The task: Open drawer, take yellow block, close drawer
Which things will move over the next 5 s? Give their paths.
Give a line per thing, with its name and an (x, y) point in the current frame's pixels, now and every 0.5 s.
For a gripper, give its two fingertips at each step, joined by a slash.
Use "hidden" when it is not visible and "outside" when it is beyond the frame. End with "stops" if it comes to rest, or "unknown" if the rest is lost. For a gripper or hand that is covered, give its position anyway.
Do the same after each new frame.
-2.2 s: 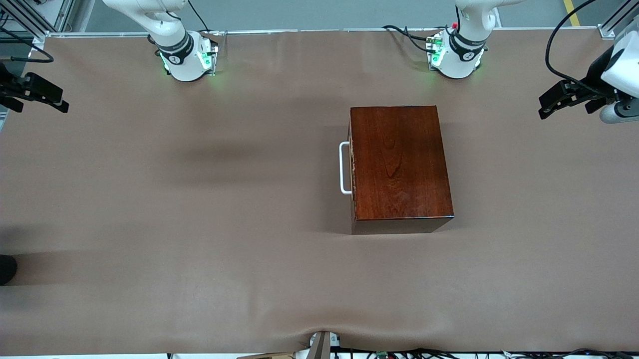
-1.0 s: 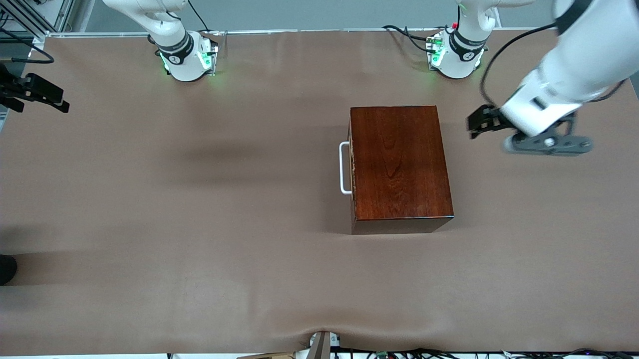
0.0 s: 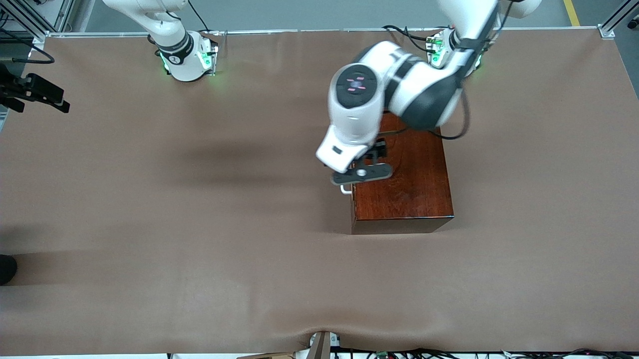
wooden drawer with white handle: (389, 170) (389, 170) (389, 170) (389, 170) (389, 170) (389, 170) (387, 170) (381, 170) (374, 170) (365, 170) (356, 170)
robot's left gripper: (336, 166)/(370, 161) (311, 169)/(342, 164) (306, 167)/(335, 164) (312, 167)/(339, 165) (316, 166)/(342, 164) (317, 166)/(343, 164) (315, 167)/(341, 164) (305, 171)/(331, 165) (301, 173)/(328, 166) (286, 171)/(313, 166) (280, 170)/(307, 165)

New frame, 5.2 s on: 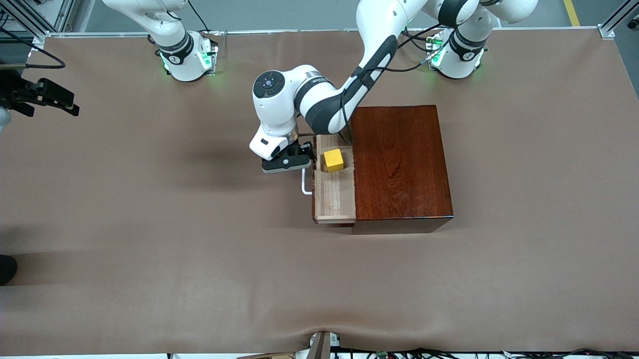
robot's left gripper: (276, 169)/(304, 165) (267, 168)/(295, 164) (270, 164)/(301, 158) (360, 169)/(397, 158) (476, 180)/(517, 171) (528, 152)/(570, 146) (533, 131)/(574, 125) (532, 122)/(573, 116) (536, 121)/(577, 115) (540, 111)/(582, 105) (538, 112)/(581, 105)
robot's right gripper: (35, 113)/(76, 112) (36, 113)/(78, 112) (36, 114)/(77, 114) (49, 130)/(89, 130) (58, 140)/(97, 141) (104, 133)/(141, 142) (152, 128)/(183, 146) (191, 126)/(215, 150) (227, 132)/(244, 160) (261, 135)/(273, 165) (299, 137)/(308, 166)

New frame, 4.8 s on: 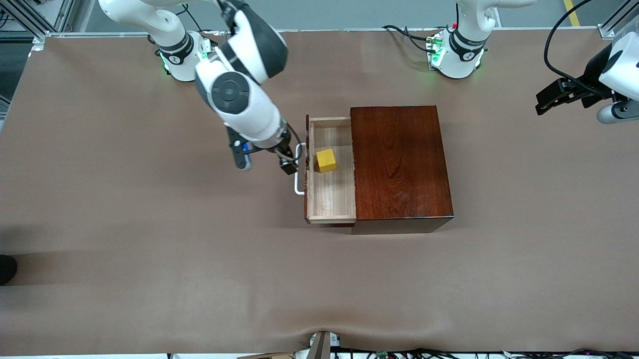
yellow block: (326, 161) (326, 161) (326, 161) (326, 161) (326, 160) (326, 160) (311, 161) (280, 164) (241, 164) (206, 164) (177, 168)
robot's left gripper: (539, 112)/(581, 105) (538, 113)/(580, 106) (538, 113)/(581, 106) (536, 112)/(579, 106) (536, 112)/(579, 106) (536, 112)/(579, 106) (536, 112)/(579, 106) (529, 112)/(572, 107) (486, 114)/(528, 110) (379, 120)/(416, 111) (313, 135)/(344, 123)
robot's right gripper: (286, 137)/(295, 166) (314, 141)/(321, 169) (321, 139)/(329, 166) (322, 146)/(329, 169) (325, 151)/(331, 166) (329, 150)/(334, 166) (314, 148)/(319, 165) (277, 149)/(285, 167) (233, 155)/(245, 170) (198, 158)/(214, 170) (164, 160)/(181, 170)

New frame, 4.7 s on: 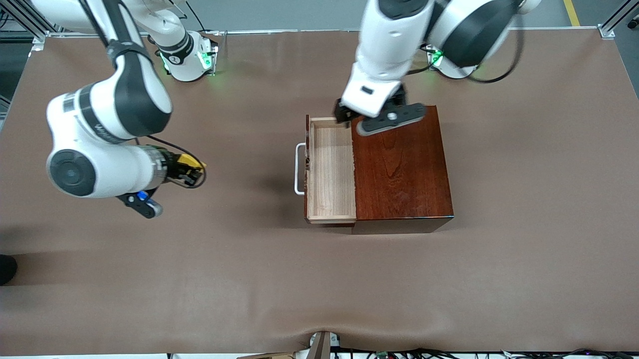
wooden drawer with white handle: (345, 170) (345, 170) (345, 170) (345, 170) (345, 170) (345, 170) (345, 170) (348, 170) (353, 170) (360, 170) (368, 170)
yellow block: (190, 165) (171, 170) (154, 176) (142, 184) stops
robot's left gripper: (349, 124)/(384, 114) (297, 141)/(327, 128) (267, 151)/(293, 138) (260, 159)/(284, 146) (264, 164)/(285, 149) (268, 172)/(289, 156) (271, 172)/(292, 156) (272, 172)/(293, 156) (276, 174)/(297, 157) (285, 175)/(304, 157) (299, 177)/(317, 157)
robot's right gripper: (183, 158)/(199, 169) (160, 164)/(177, 173) (144, 170)/(161, 176) (131, 179)/(147, 182) (131, 183)/(146, 185) (131, 181)/(146, 183) (132, 181)/(147, 182) (124, 180)/(150, 182) (104, 177)/(133, 180) (92, 171)/(124, 173) (87, 175)/(122, 176)

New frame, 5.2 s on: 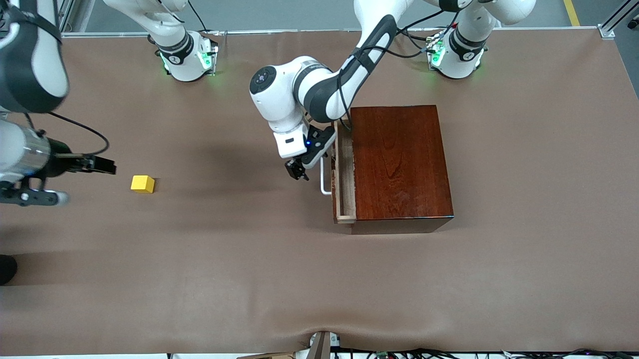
wooden drawer with white handle: (371, 170) (375, 170) (384, 170) (387, 170) stops
robot's left gripper: (306, 178)/(323, 157) (314, 180)/(331, 158) (325, 184)/(341, 161) (334, 191)/(350, 166) (333, 191)/(349, 166) (324, 184)/(340, 159) (324, 179)/(339, 154) (332, 178)/(345, 153) (334, 180)/(347, 155) (329, 182)/(343, 157) (363, 187)/(384, 159)
robot's right gripper: (78, 169)/(114, 171) (35, 142)/(78, 145) (25, 122)/(69, 126) (33, 113)/(74, 118) (42, 115)/(82, 118) stops

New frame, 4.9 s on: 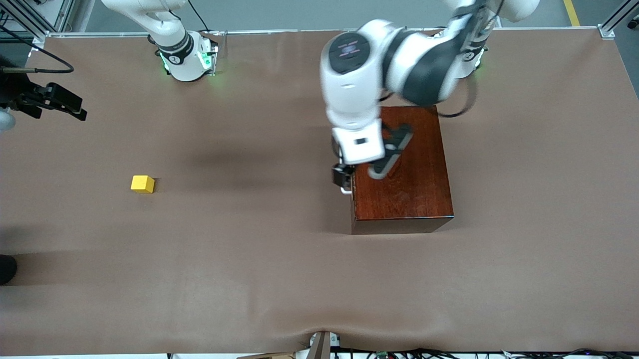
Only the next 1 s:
robot's left gripper: (347, 185)/(366, 157) (425, 182)/(452, 156) (513, 156)/(548, 141)

